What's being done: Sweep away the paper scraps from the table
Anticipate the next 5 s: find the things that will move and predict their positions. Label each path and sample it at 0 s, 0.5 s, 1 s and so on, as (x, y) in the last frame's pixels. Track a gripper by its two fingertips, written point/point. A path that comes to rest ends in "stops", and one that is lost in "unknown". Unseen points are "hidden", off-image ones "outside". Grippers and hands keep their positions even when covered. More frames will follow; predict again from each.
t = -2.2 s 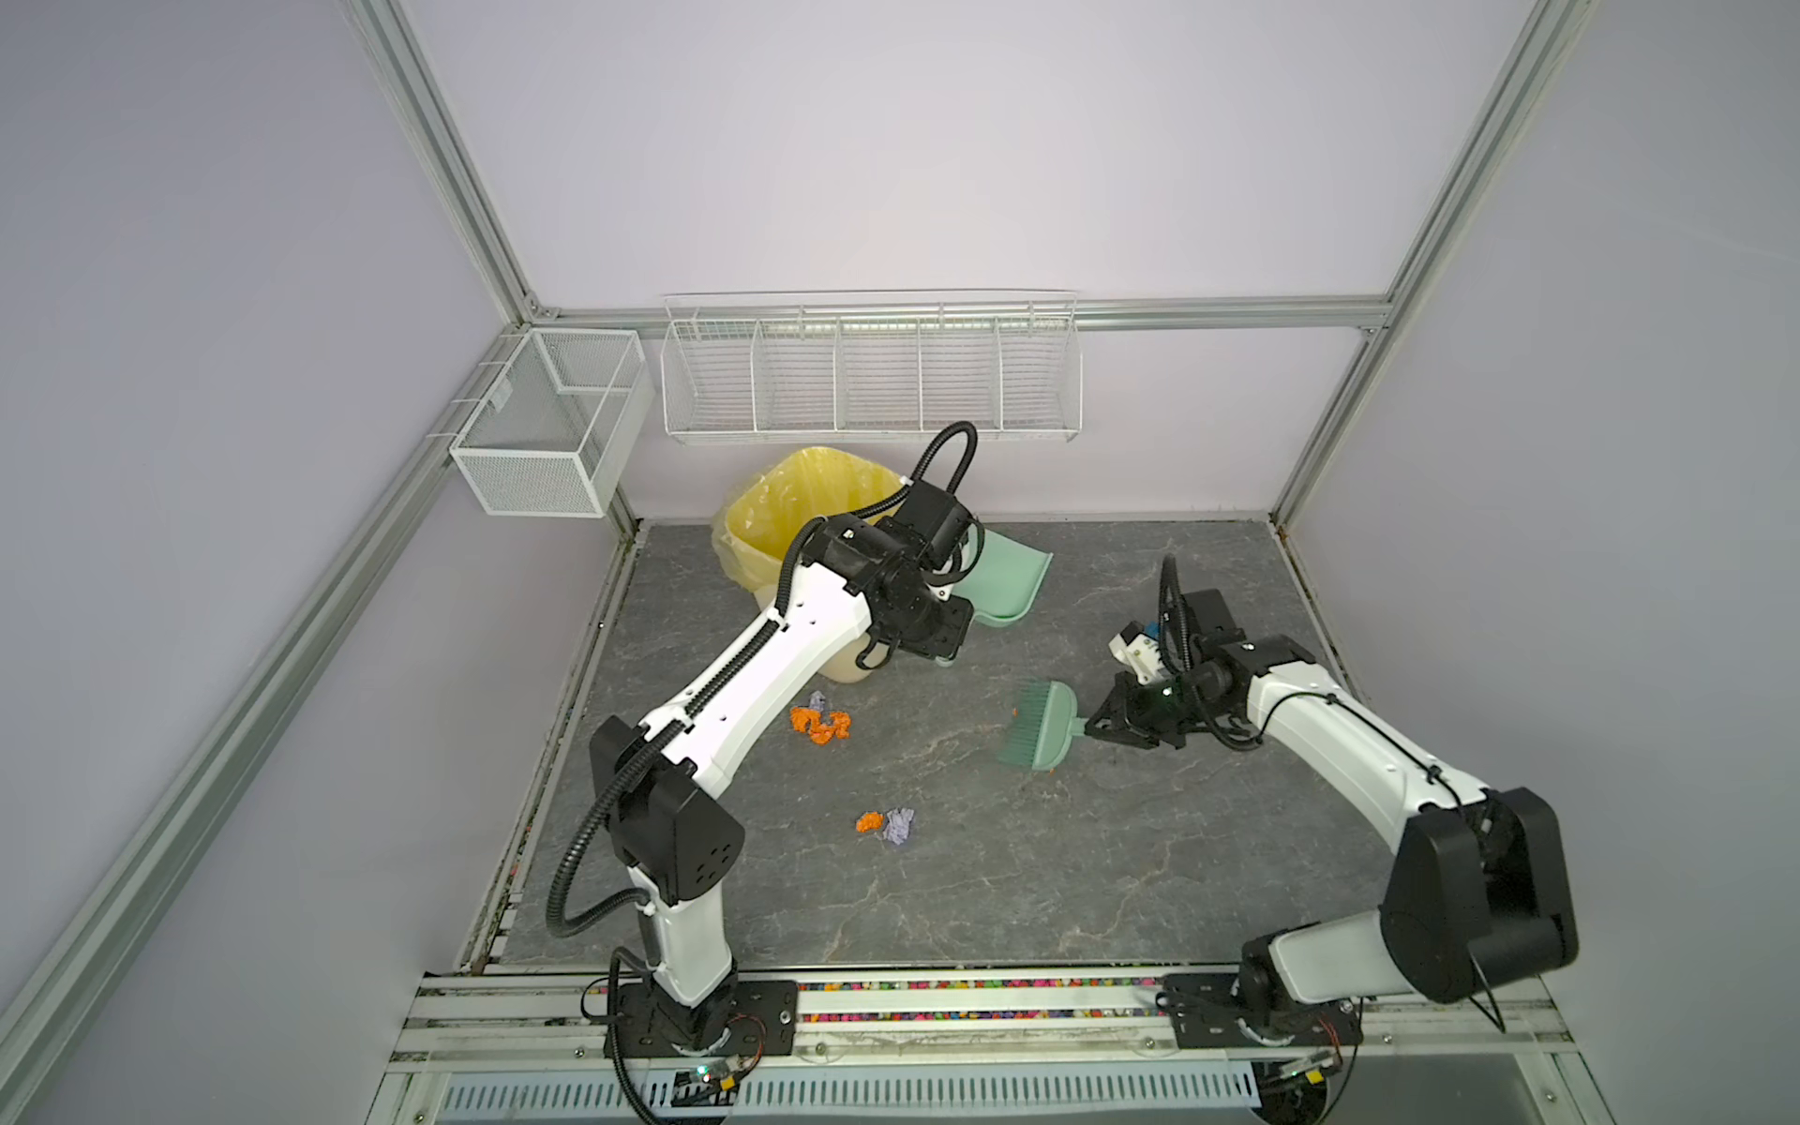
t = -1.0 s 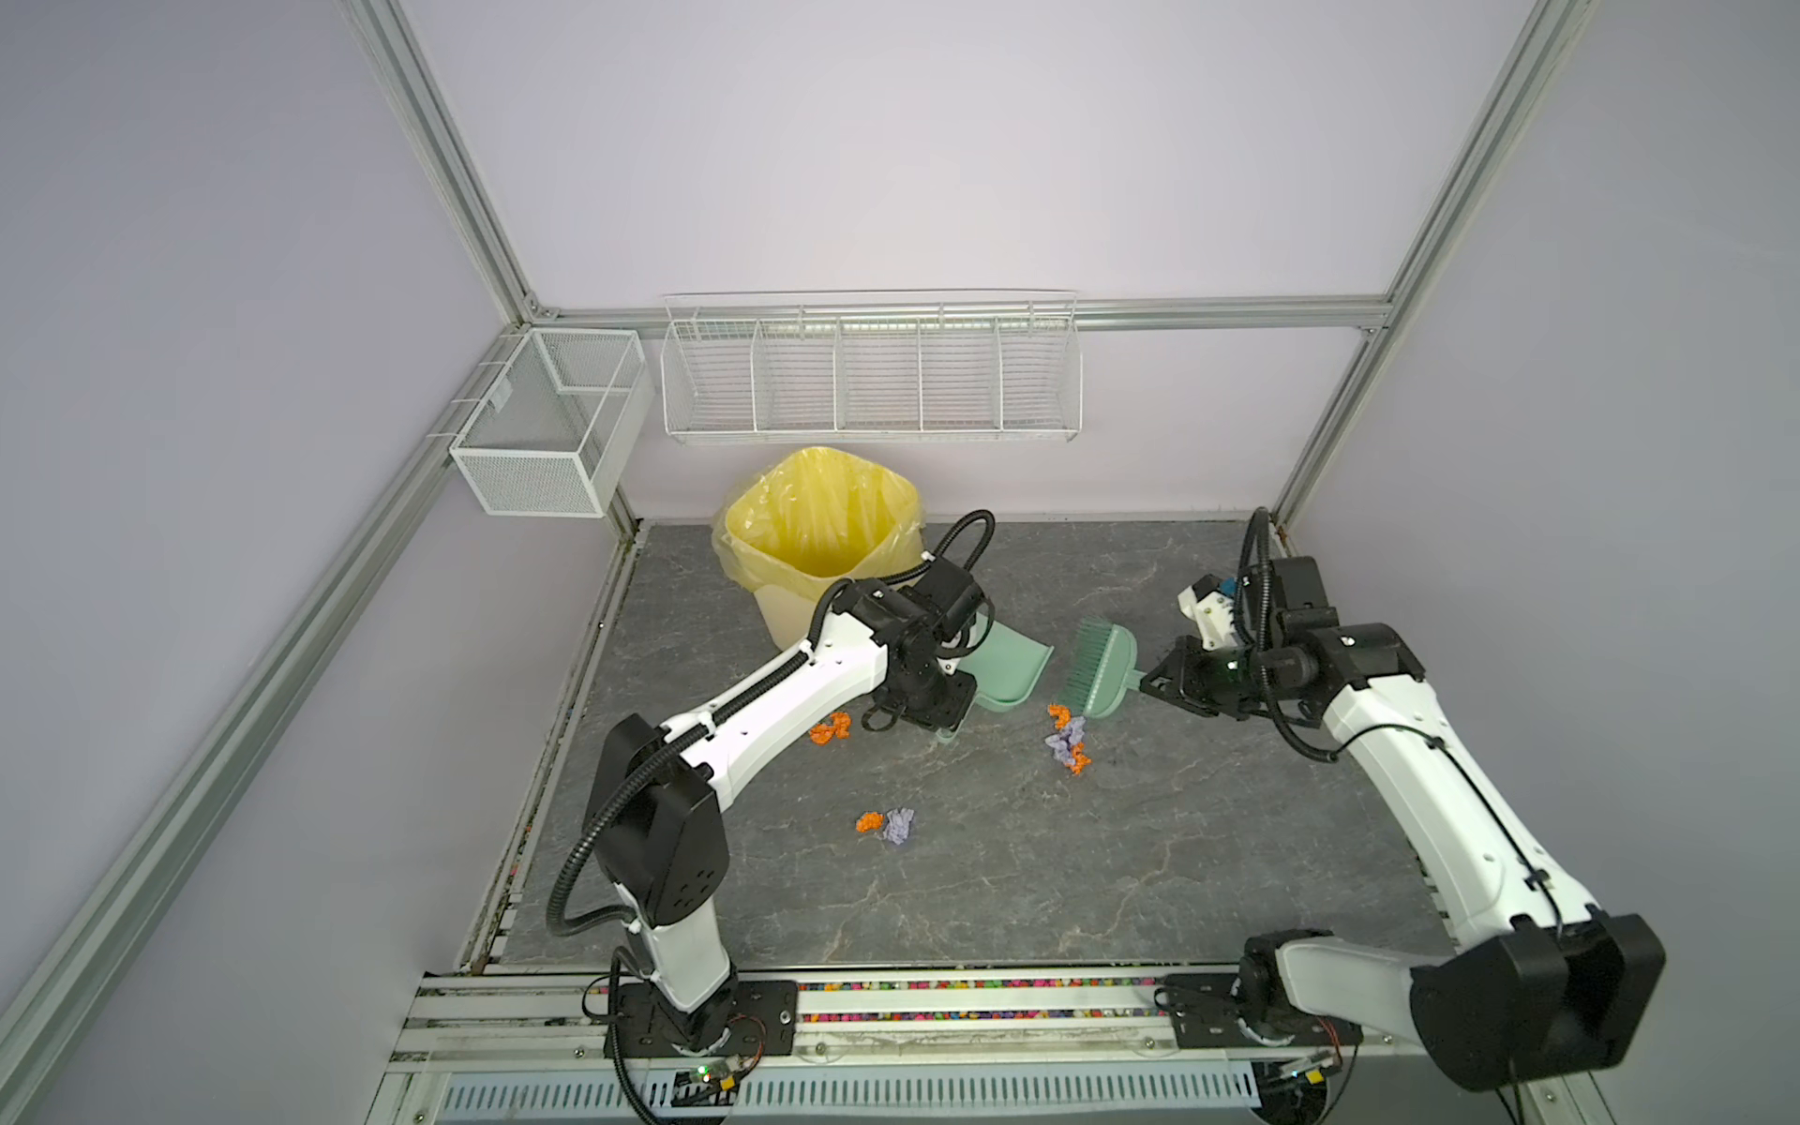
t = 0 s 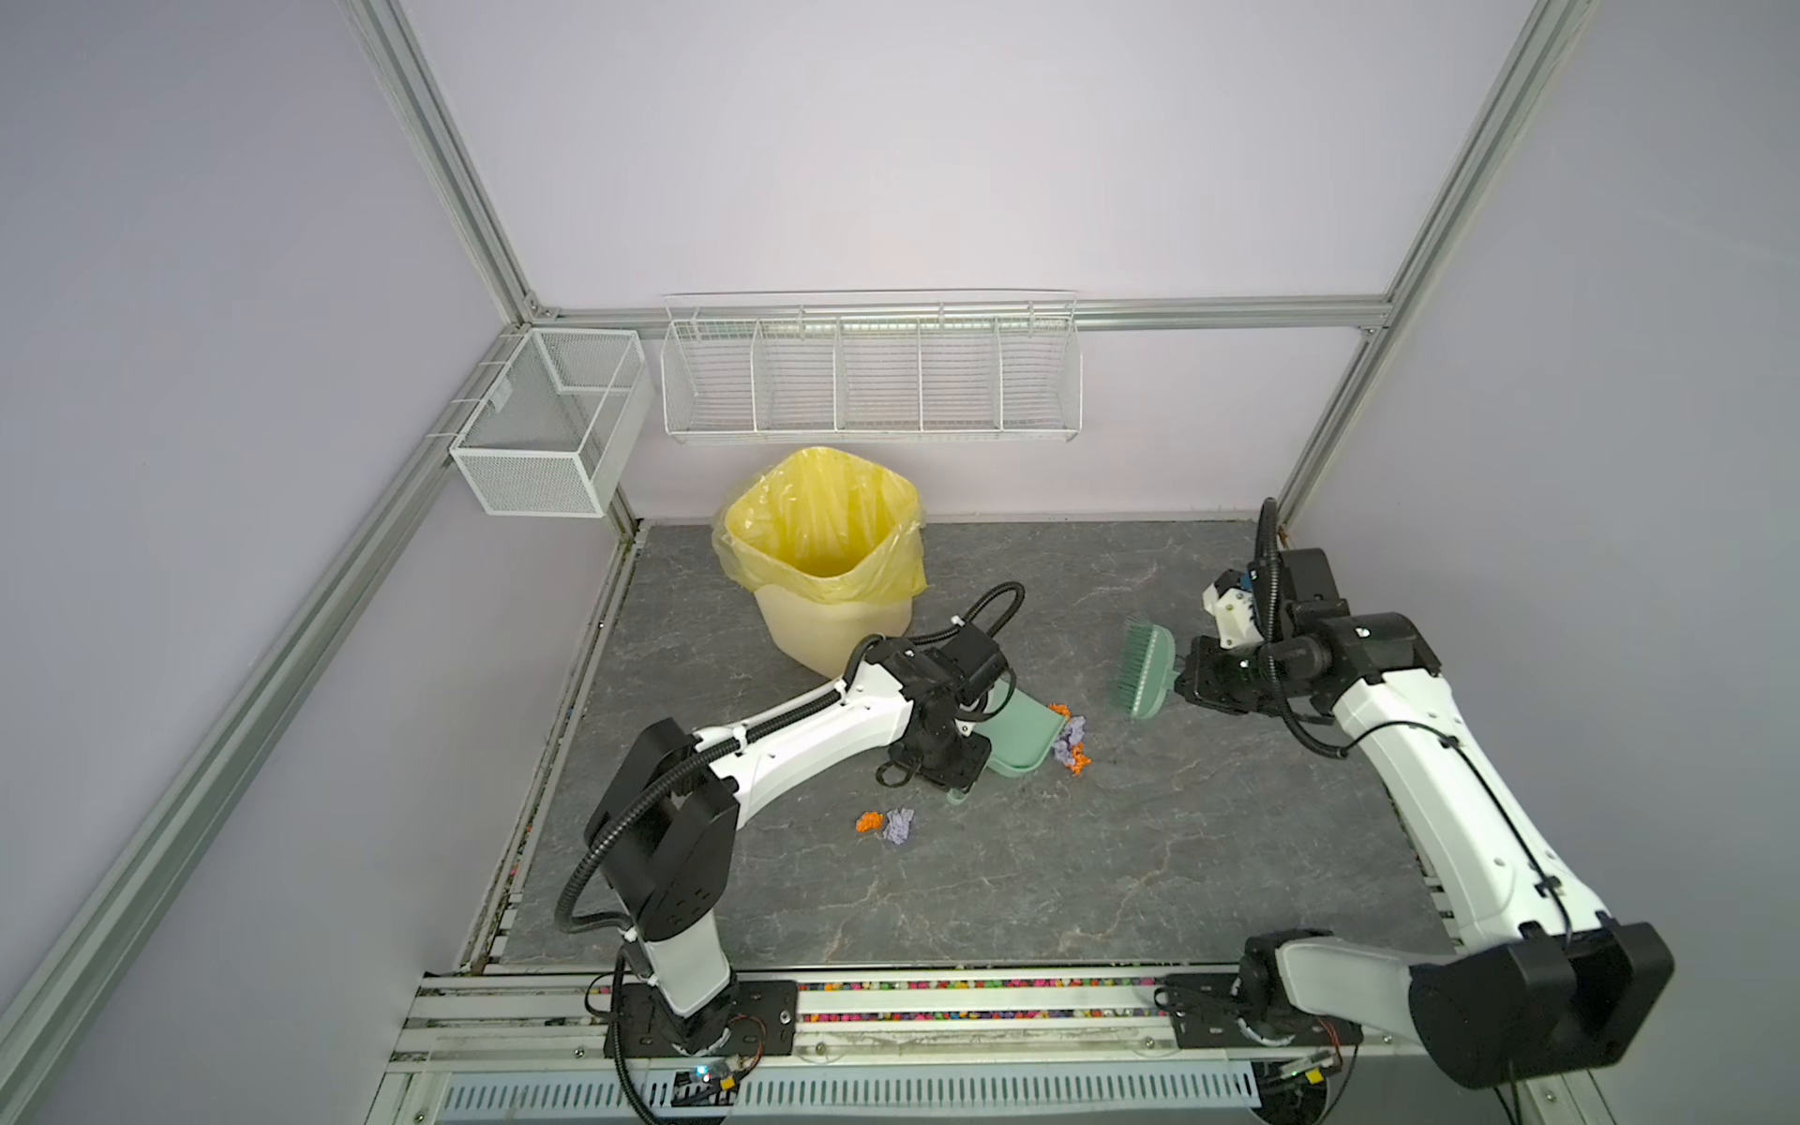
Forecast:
green dustpan: (1012, 737) (1014, 764) (1027, 802) (1034, 800) (1036, 794) (1030, 783) (1026, 775) (1024, 773) (1024, 771) (1027, 761) (1027, 751)
green hand brush: (1153, 672) (1154, 673) (1142, 673) (1118, 674) (1091, 680) (1070, 679) (1057, 673) (1055, 661) (1049, 697) (1082, 673) (1122, 655)
orange paper scrap 1: (1060, 714) (1060, 714) (1060, 714) (1060, 714) (1055, 717) (1043, 722) (1035, 726) (1035, 726) (1010, 751) (1012, 742) (1012, 731)
purple paper scrap 1: (1063, 740) (1063, 740) (1063, 740) (1063, 740) (1054, 750) (1030, 775) (1015, 789) (1015, 785) (1012, 779) (1016, 769) (1018, 757)
orange paper scrap 2: (1077, 759) (1077, 759) (1077, 759) (1077, 759) (1069, 766) (1048, 783) (1035, 792) (1035, 787) (1035, 782) (1038, 773) (1038, 762)
left gripper: (965, 765)/(982, 773) (960, 795)/(976, 805) (968, 831)/(985, 843) (978, 826)/(995, 838) (983, 817)/(1000, 828) (978, 805)/(995, 817) (976, 798)/(993, 809) (976, 796)/(993, 807) (976, 790)/(993, 802) (980, 781)/(997, 792) (982, 771)/(998, 782)
right gripper: (1178, 678)/(1176, 692) (1177, 676)/(1175, 690) (1158, 668)/(1159, 683) (1124, 662)/(1130, 679) (1098, 665)/(1106, 682) (1087, 670)/(1093, 687) (1078, 667)/(1083, 683) (1072, 652)/(1077, 669) (1074, 692)/(1077, 709) (1109, 680)/(1110, 695) (1142, 664)/(1142, 681)

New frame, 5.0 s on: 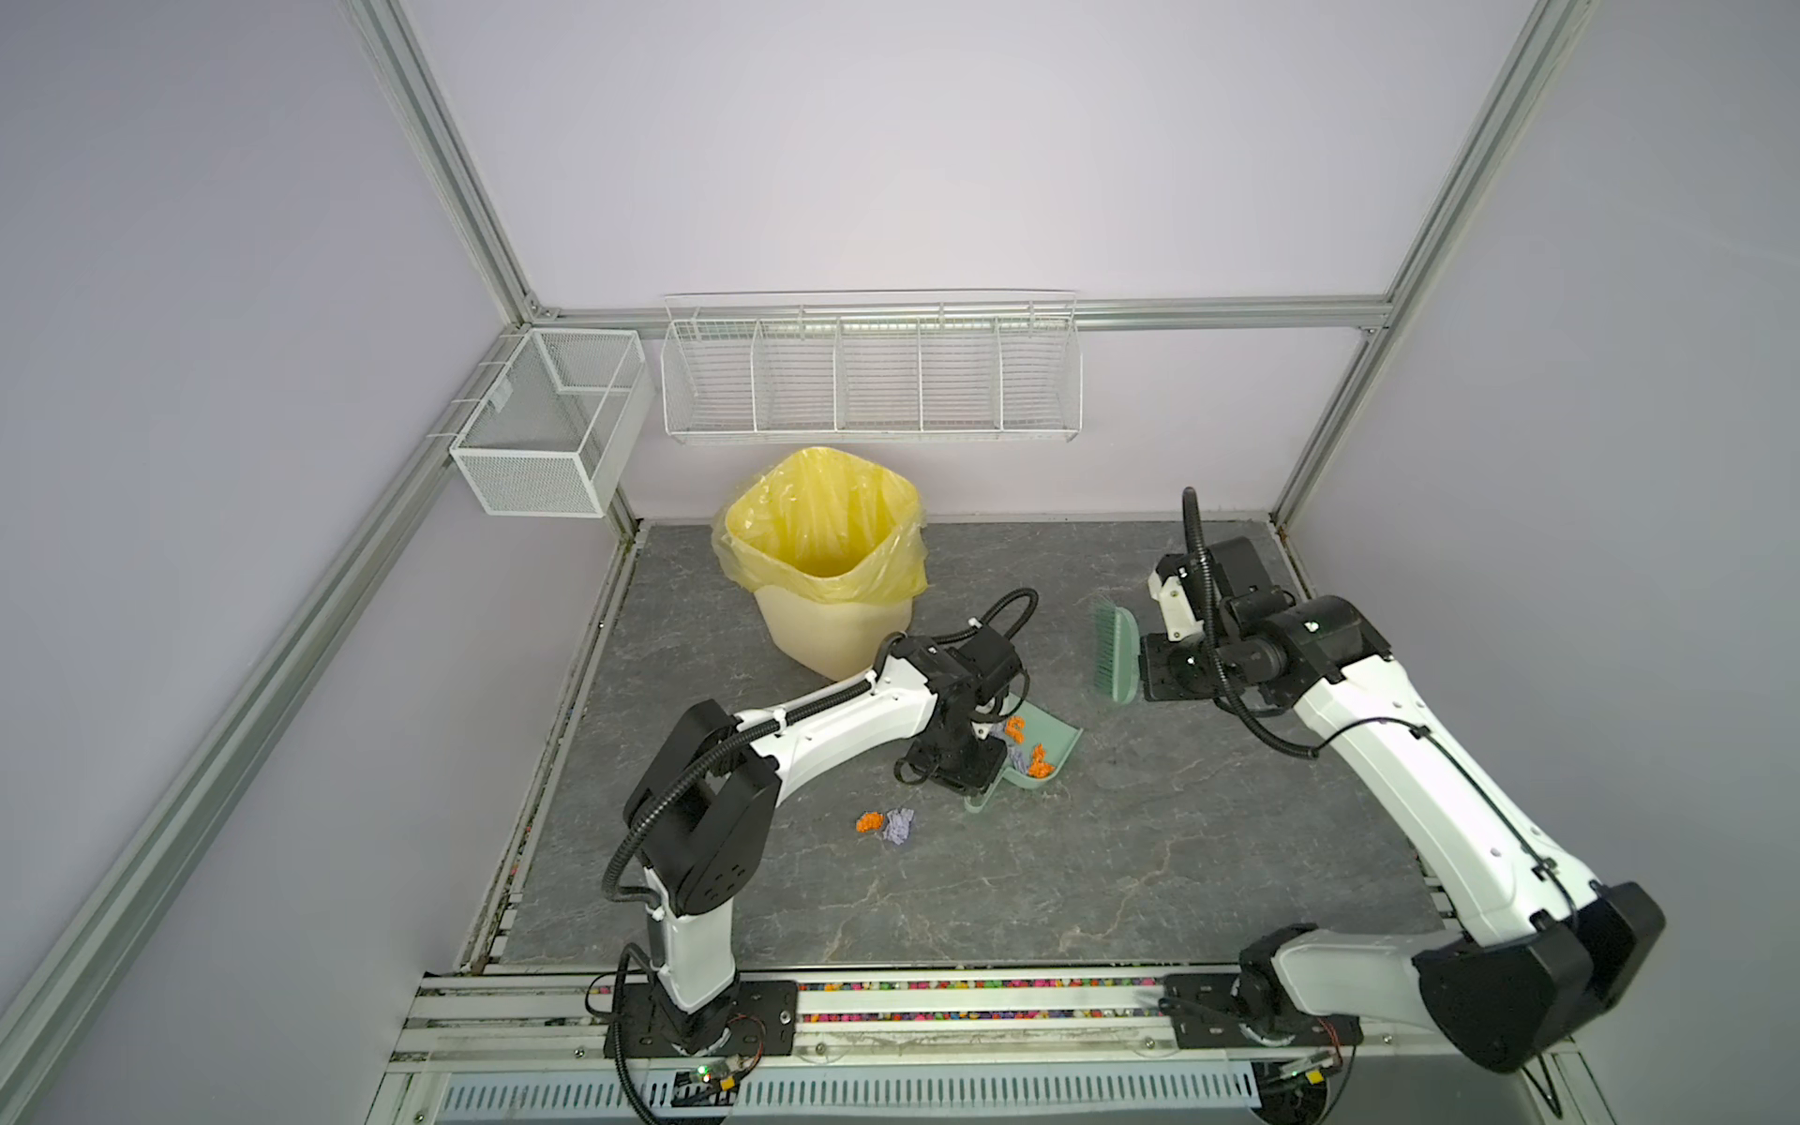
green dustpan: (1027, 751) (1037, 709) (1045, 668) (1024, 627) (994, 584) (963, 545) (904, 512) (837, 482) (767, 458) (755, 455) (779, 483)
orange paper scrap 1: (1012, 731) (1022, 689) (1028, 648) (1011, 616) (986, 584) (957, 547) (904, 513) (858, 487) hidden hidden hidden
purple paper scrap 1: (1018, 757) (1027, 716) (1034, 676) (1011, 638) (980, 599) (948, 564) (894, 533) (847, 509) hidden (757, 489) hidden
orange paper scrap 2: (1038, 762) (1047, 721) (1053, 682) (1032, 640) (1003, 596) (971, 559) (915, 529) (866, 506) hidden (773, 481) hidden
left gripper: (982, 771)/(998, 782) (989, 736)/(1006, 746) (994, 702)/(1011, 710) (977, 662)/(994, 671) (953, 622)/(970, 630) (923, 586)/(940, 595) (872, 558)/(889, 565) (818, 534)/(835, 538) (778, 518)/(795, 517) (759, 522)/(776, 517) (756, 539)/(770, 548)
right gripper: (1142, 664)/(1142, 681) (1157, 668)/(1157, 685) (1171, 672)/(1171, 689) (1177, 678)/(1176, 695) (1174, 681)/(1171, 698) (1161, 676)/(1158, 693) (1152, 676)/(1149, 692) (1144, 678)/(1141, 692) stops

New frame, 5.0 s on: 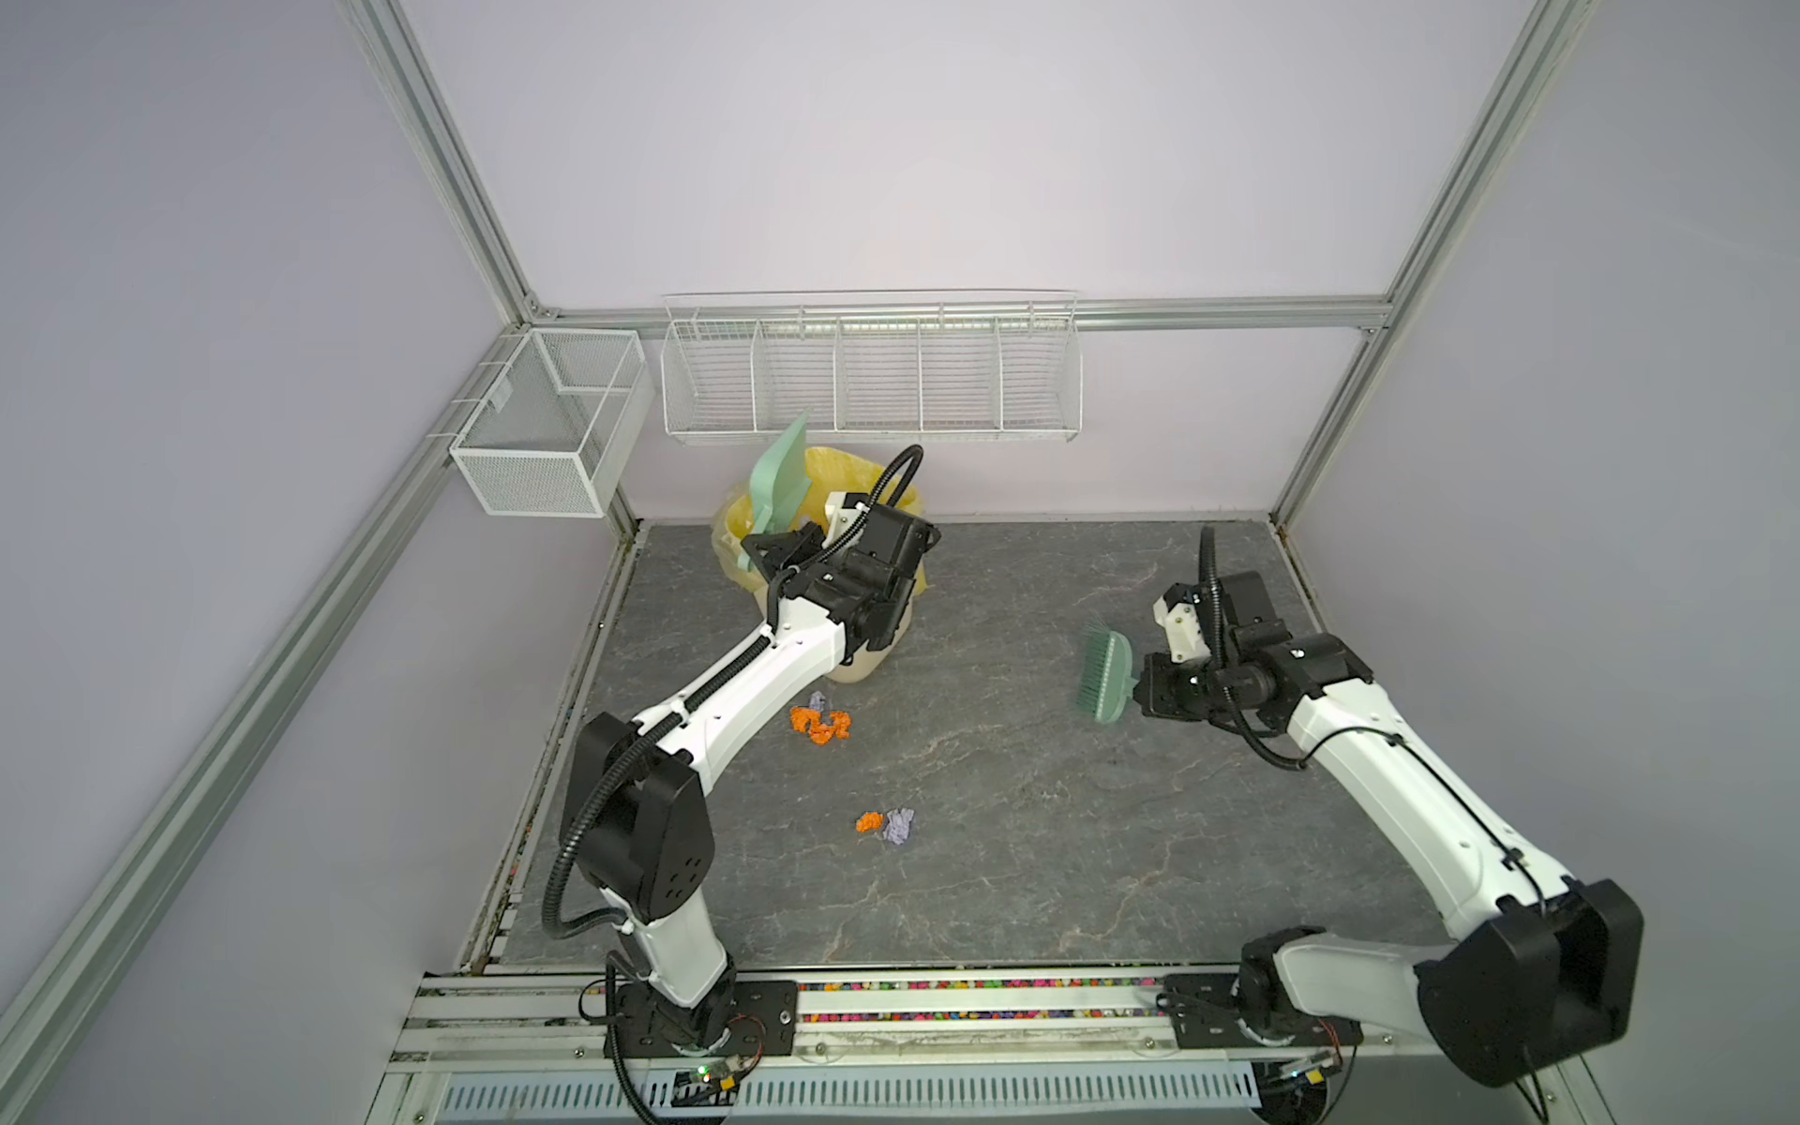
green dustpan: (779, 484) (779, 468) (790, 462) (817, 465) (846, 468) (874, 482) (906, 504) (931, 520) stops
green hand brush: (1111, 675) (1111, 675) (1111, 675) (1103, 673) (1095, 670) (1075, 671) (1027, 680) (974, 706) (935, 753) (930, 770) (937, 777)
left gripper: (757, 540)/(771, 548) (754, 529)/(768, 538) (772, 526)/(789, 532) (797, 532)/(814, 537) (822, 538)/(839, 543) (844, 554)/(861, 560) (872, 571)/(889, 576) (897, 582)/(914, 588) stops
right gripper: (1136, 683)/(1136, 697) (1136, 683)/(1134, 697) (1136, 683)/(1133, 697) (1129, 681)/(1127, 695) (1122, 679)/(1119, 693) (1104, 677)/(1101, 691) (1066, 687)/(1063, 701) (1025, 708)/(1022, 722) (988, 746)/(988, 760) (980, 760)/(980, 774) (983, 764)/(983, 778)

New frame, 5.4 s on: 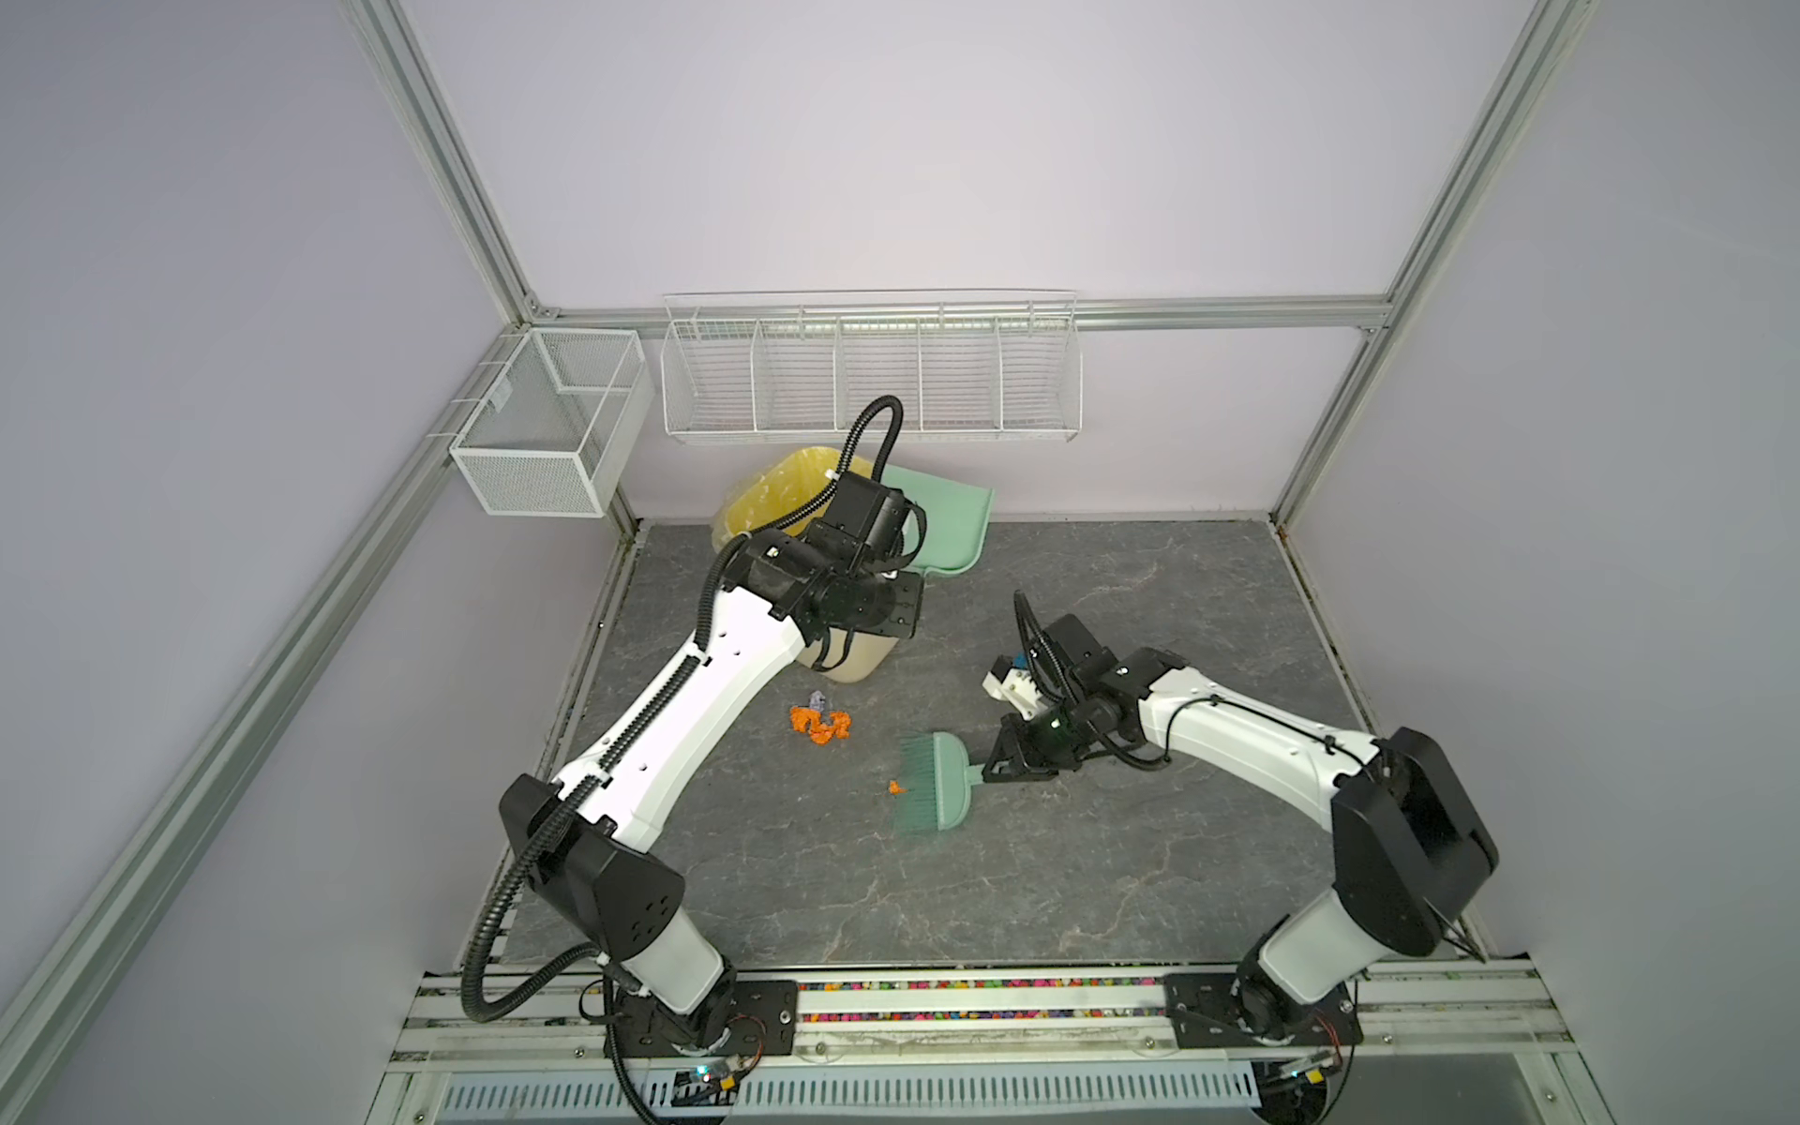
green dustpan: (931, 526) (933, 535) (957, 572) (984, 619) (992, 679) (981, 721) (973, 757) (976, 783) (977, 793) (987, 796) (993, 793)
green hand brush: (942, 782) (1015, 735) (1046, 709) (1067, 690) (1094, 681) (1111, 682) (1111, 685) (1110, 679) (1081, 690) (1049, 700) (1032, 714)
orange paper scrap 3: (900, 787) hidden hidden (1001, 731) (1001, 731) hidden hidden (1001, 731) stops
purple paper scrap 2: hidden hidden hidden (1038, 737) (1038, 737) (1038, 737) (1038, 737) (1038, 737) (1038, 737) (1032, 741) (1010, 765)
left gripper: (897, 588)/(914, 593) (897, 597)/(914, 603) (915, 631)/(932, 638) (936, 675)/(953, 684) (942, 733)/(959, 742) (928, 769)/(945, 779) (920, 800)/(937, 811) (920, 825)/(937, 836) (924, 830)/(941, 841) (936, 829)/(953, 840) (942, 823)/(959, 834)
right gripper: (984, 768)/(984, 782) (1050, 726)/(1050, 740) (1079, 705)/(1079, 719) (1100, 690)/(1100, 704) (1123, 680)/(1123, 694) (1135, 678)/(1135, 692) (1130, 676)/(1133, 690) (1120, 661)/(1129, 675) (1085, 662)/(1096, 674) (1056, 674)/(1067, 686) (1046, 689)/(1056, 702)

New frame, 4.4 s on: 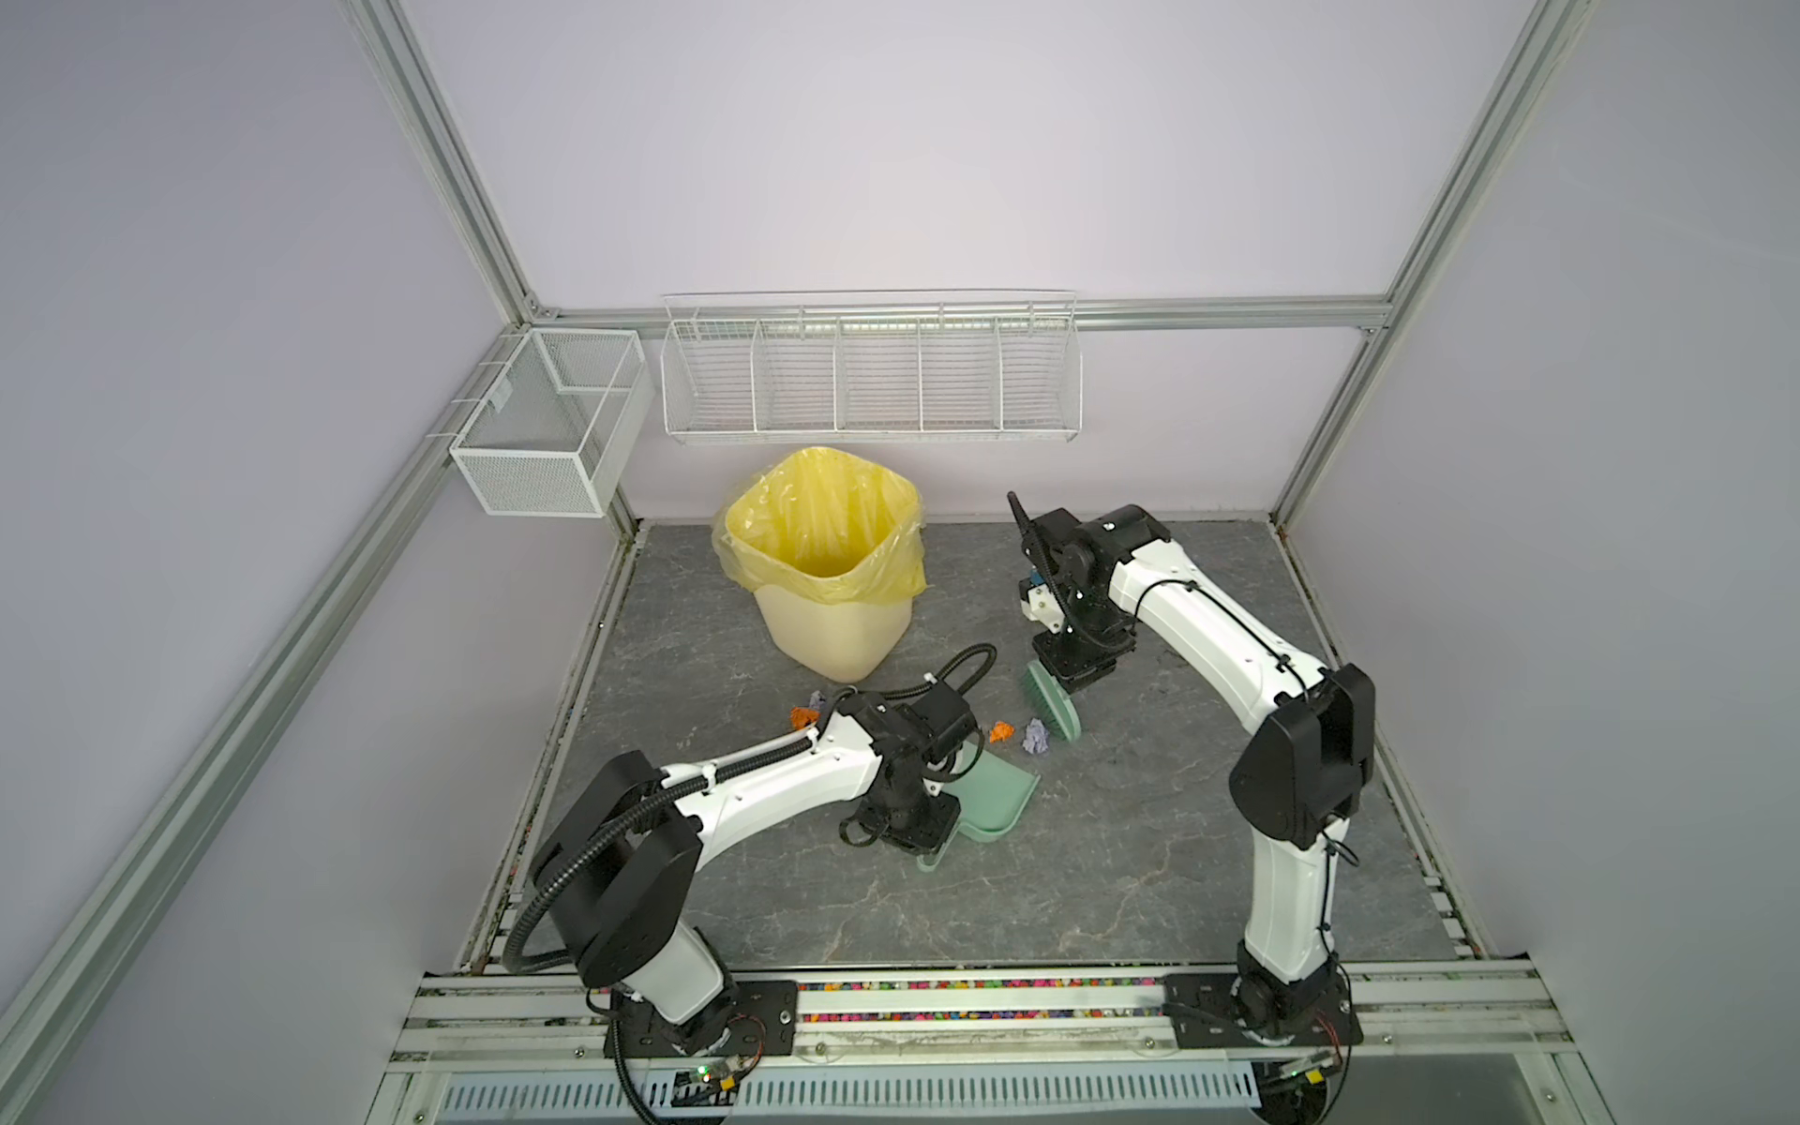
green dustpan: (984, 796) (992, 794) (995, 790) (990, 784) (984, 773) (982, 764) (983, 754) (990, 716) (991, 661) (988, 597) (949, 529)
green hand brush: (1055, 697) (1034, 713) (1023, 721) (1014, 663) (1002, 696) (1012, 702) (1028, 672) (1063, 658) (1079, 655) stops
orange paper scrap 3: (1001, 731) (995, 731) (987, 731) (989, 732) (979, 738) (987, 745) (989, 734) (998, 694) (999, 643) (995, 586) (958, 523)
purple paper scrap 2: (1038, 737) (1012, 762) (995, 781) (990, 775) (987, 766) (987, 778) (989, 769) (998, 730) (997, 677) (990, 615) (953, 549)
left gripper: (934, 830)/(951, 841) (942, 823)/(959, 835) (945, 818)/(962, 829) (942, 812)/(959, 823) (937, 798)/(953, 809) (937, 790)/(953, 801) (938, 780)/(955, 792) (947, 745)/(964, 757) (948, 697)/(965, 707) (944, 639)/(961, 648) (910, 580)/(927, 588)
right gripper: (1060, 672)/(1072, 683) (1047, 687)/(1057, 700) (1042, 696)/(1051, 710) (1026, 644)/(1034, 657) (1014, 676)/(1025, 688) (1036, 686)/(1044, 700) (1059, 662)/(1064, 676) (1094, 651)/(1095, 665) (1110, 650)/(1110, 664) stops

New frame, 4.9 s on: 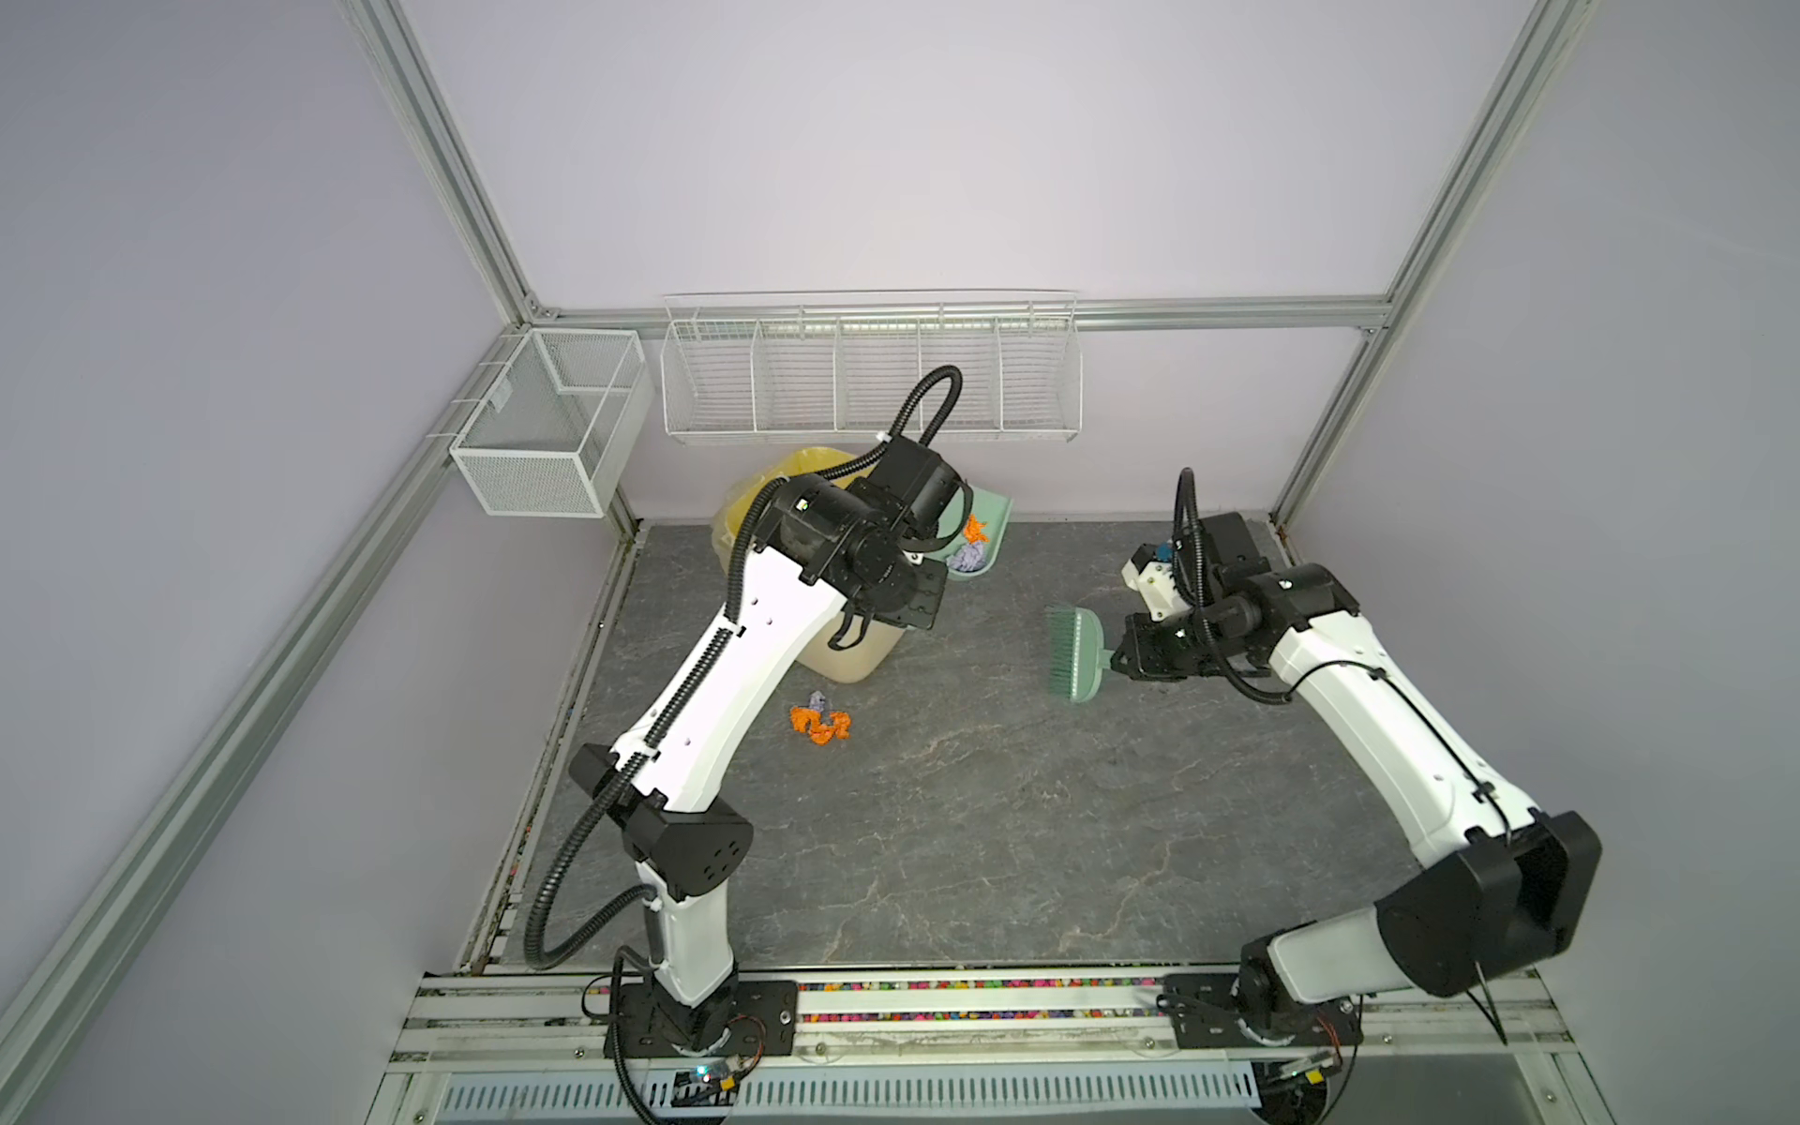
green dustpan: (965, 537) (889, 495) (790, 464) (767, 448) (785, 461) (793, 452) (808, 452) (856, 497) (884, 538) (886, 566) (886, 573)
green hand brush: (1080, 655) (1077, 641) (1080, 647) (1077, 634) (1075, 633) (1073, 629) (1060, 631) (1027, 653) (981, 682) (926, 692) (873, 702)
orange paper scrap 3: (973, 532) (900, 487) hidden hidden hidden hidden hidden hidden hidden hidden hidden
purple paper scrap 2: (967, 557) (897, 517) hidden hidden hidden hidden hidden hidden hidden hidden hidden
left gripper: (922, 588)/(939, 596) (861, 548)/(877, 554) (796, 532)/(813, 532) (772, 516)/(789, 513) (769, 526)/(785, 532) (778, 516)/(795, 523) (802, 520)/(818, 525) (833, 566)/(850, 571) (848, 606)/(865, 611) (849, 631)/(866, 637) (847, 638)/(864, 644)
right gripper: (1111, 655)/(1111, 669) (1111, 647)/(1108, 661) (1111, 650)/(1108, 664) (1108, 642)/(1106, 656) (1104, 641)/(1101, 655) (1101, 638)/(1098, 652) (1090, 637)/(1087, 651) (1059, 657)/(1056, 671) (1018, 685)/(1015, 699) (971, 692)/(968, 706) (912, 700)/(912, 714)

